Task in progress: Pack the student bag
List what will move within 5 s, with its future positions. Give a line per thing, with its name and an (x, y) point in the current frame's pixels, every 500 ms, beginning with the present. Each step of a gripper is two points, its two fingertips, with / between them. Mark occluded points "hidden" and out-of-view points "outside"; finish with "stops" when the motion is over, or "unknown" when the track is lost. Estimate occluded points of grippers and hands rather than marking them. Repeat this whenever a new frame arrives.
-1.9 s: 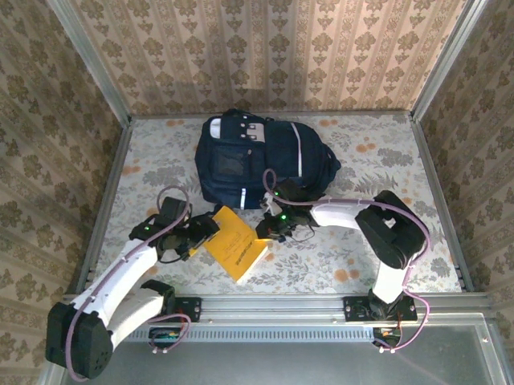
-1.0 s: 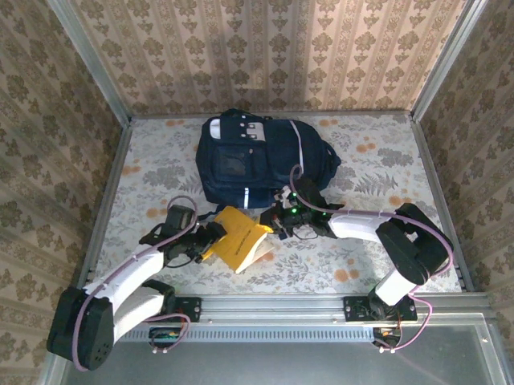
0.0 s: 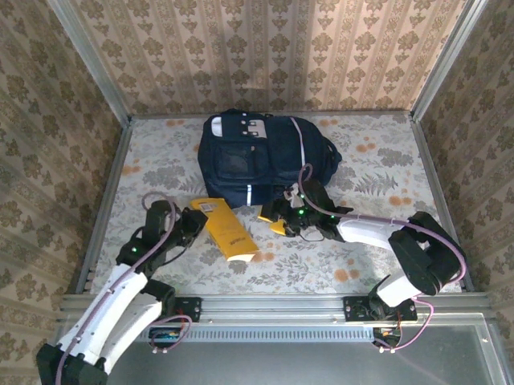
yellow book: (226, 229) (235, 198) (246, 179) (256, 180) (261, 181) (257, 172) (256, 155) (262, 151) (298, 157) (347, 175) (354, 190)
robot's left gripper: (205, 218)/(206, 217) (218, 173)/(219, 172) (229, 163)/(230, 162) (233, 167)/(234, 166) (248, 173)/(250, 171) (246, 169)/(247, 167) (240, 149)/(241, 148) (247, 146)/(248, 145) (249, 152)/(252, 149) (256, 142)/(269, 137) (296, 140)/(309, 137)
robot's right gripper: (259, 215)/(270, 226) (248, 191)/(255, 203) (248, 176)/(245, 186) (261, 177)/(260, 179) (264, 177)/(264, 178) (272, 179)/(271, 185) (287, 169)/(280, 175) (280, 167)/(277, 172) (285, 169)/(285, 171) (356, 185)/(357, 188) (359, 200)/(361, 203)

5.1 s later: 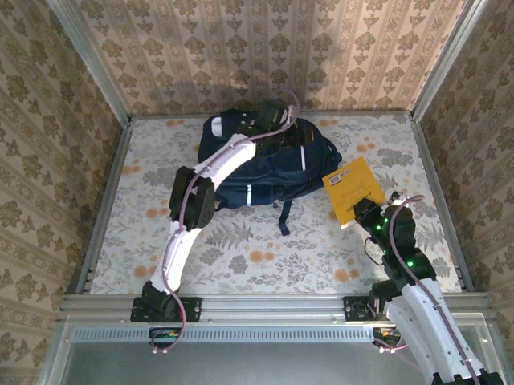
yellow book: (354, 192) (352, 196) (355, 178) (336, 176) (292, 197) (275, 186) (263, 166) hidden hidden hidden hidden
navy blue backpack: (265, 159) (265, 159) (260, 164) (248, 171) (242, 174) (242, 172) (245, 168) (250, 166) (256, 165) (259, 171) (263, 179)
robot's left gripper: (299, 142)/(311, 138) (305, 143)/(307, 142) (294, 153)/(294, 153) (245, 131)/(245, 131) (246, 131)/(246, 131) (246, 130)/(247, 129) (246, 119)/(246, 119) (249, 115)/(249, 115) (252, 115)/(252, 114) (247, 112)/(247, 112) (251, 121)/(251, 121)
robot's right gripper: (359, 200)/(361, 203) (356, 204)/(359, 206) (360, 188)/(363, 190) (355, 186)/(358, 188) (309, 202)/(311, 204) (288, 188)/(289, 190) (272, 165)/(274, 168) (260, 170)/(263, 172) (241, 154)/(249, 161) (243, 152)/(259, 160) (287, 174)/(302, 178)

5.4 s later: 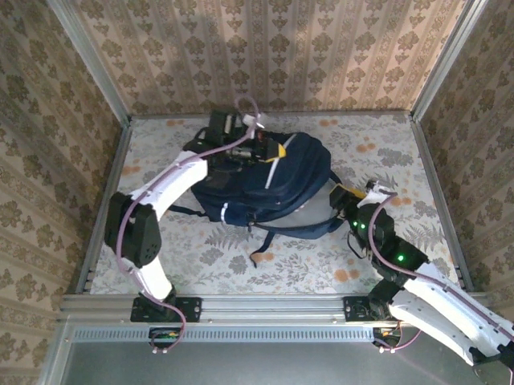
navy blue backpack: (265, 185) (268, 184) (269, 177) (254, 172) (251, 172) (251, 170) stops
robot's left gripper: (284, 153)/(284, 153) (306, 179)/(306, 179) (305, 162)/(305, 161) (278, 146)/(284, 138) (242, 136)/(249, 126) (216, 150)/(224, 138) (208, 156)/(216, 143) (205, 160)/(214, 147) (207, 167)/(216, 156) (209, 169)/(217, 159) (210, 171)/(218, 161)
robot's right gripper: (337, 185)/(350, 190) (327, 199)/(329, 199) (289, 227)/(295, 224) (281, 227)/(293, 220) (263, 224)/(276, 215) (263, 212)/(272, 209) (292, 204)/(299, 203) (297, 201)/(301, 199) (287, 211)/(296, 204) (284, 198)/(291, 194) (284, 194)/(286, 194)

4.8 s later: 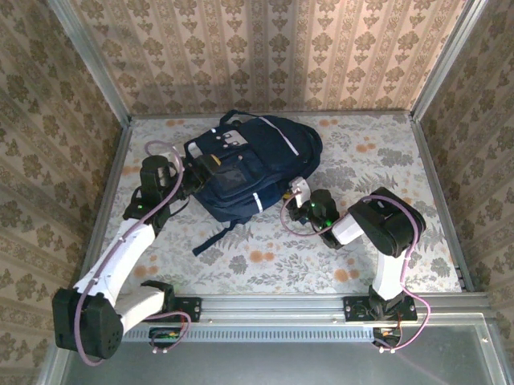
navy blue backpack: (252, 167) (252, 167) (253, 171) (253, 174) (254, 178) (255, 177) (257, 175) (253, 174) (243, 171) (243, 157) (241, 160)
robot's left gripper: (210, 171)/(218, 161) (210, 172)/(218, 162) (208, 197)/(221, 184) (202, 214)/(213, 197) (202, 205)/(210, 191) (206, 193)/(207, 193) (206, 192)/(206, 192) (200, 190)/(200, 190) (184, 189)/(184, 188) (190, 166)/(190, 165) (188, 174)/(188, 173)
robot's right gripper: (284, 194)/(286, 193) (286, 197)/(287, 196) (278, 205)/(278, 204) (265, 221)/(266, 220) (264, 221)/(265, 221) (264, 224)/(267, 221) (267, 220)/(268, 220) (277, 216)/(277, 215) (308, 207)/(308, 207) (301, 216)/(310, 214) (294, 196)/(305, 192)

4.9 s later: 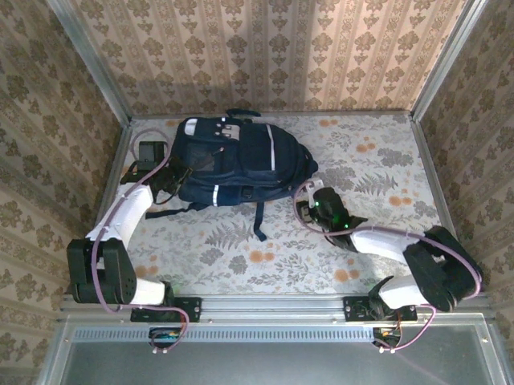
navy blue backpack: (241, 160) (241, 160) (241, 161) (242, 166) (238, 173) (237, 173) (235, 173) (232, 174) (231, 174) (234, 175) (229, 177)
robot's left gripper: (188, 173)/(188, 173) (187, 174)/(187, 173) (187, 174)/(187, 174) (179, 175)/(188, 161) (194, 216)/(201, 204) (216, 222)/(222, 214) (219, 216)/(219, 216) (209, 213)/(209, 213) (202, 209)/(202, 208) (190, 201)/(200, 192) (191, 223)/(201, 211)
robot's right gripper: (297, 202)/(308, 198) (286, 194)/(297, 190) (291, 192)/(291, 191) (280, 214)/(281, 213) (255, 233)/(256, 232) (250, 232)/(251, 231) (253, 231)/(253, 231) (272, 222)/(273, 222) (282, 221)/(283, 220) (249, 237)/(249, 236) (223, 238)/(223, 237)

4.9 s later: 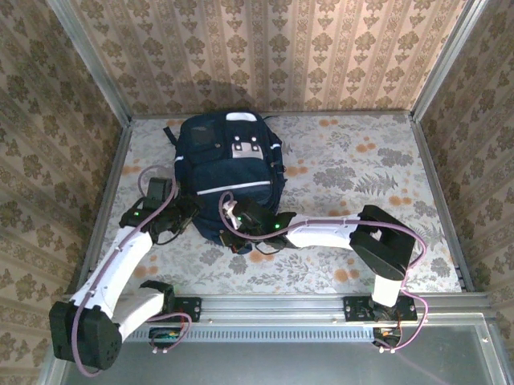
navy blue backpack: (229, 177) (229, 177) (229, 177) (227, 177) (224, 176) (219, 174) (218, 172) (218, 172) (220, 171) (225, 169) (235, 167)
robot's left gripper: (189, 218)/(199, 206) (199, 224)/(204, 218) (202, 220)/(202, 219) (197, 218)/(197, 218) (180, 212)/(185, 204) (170, 218)/(178, 204) (186, 227)/(193, 215) (189, 219)/(189, 218) (188, 217)/(188, 216) (203, 218)/(203, 217) (254, 212)/(255, 212)
robot's right gripper: (223, 238)/(223, 238) (223, 239)/(224, 238) (234, 238)/(234, 238) (266, 226)/(267, 225) (256, 229)/(257, 229) (217, 229)/(217, 229) (214, 230)/(214, 230) (224, 231)/(224, 231) (253, 216)/(253, 216) (269, 206)/(277, 205) (314, 184)/(330, 185)

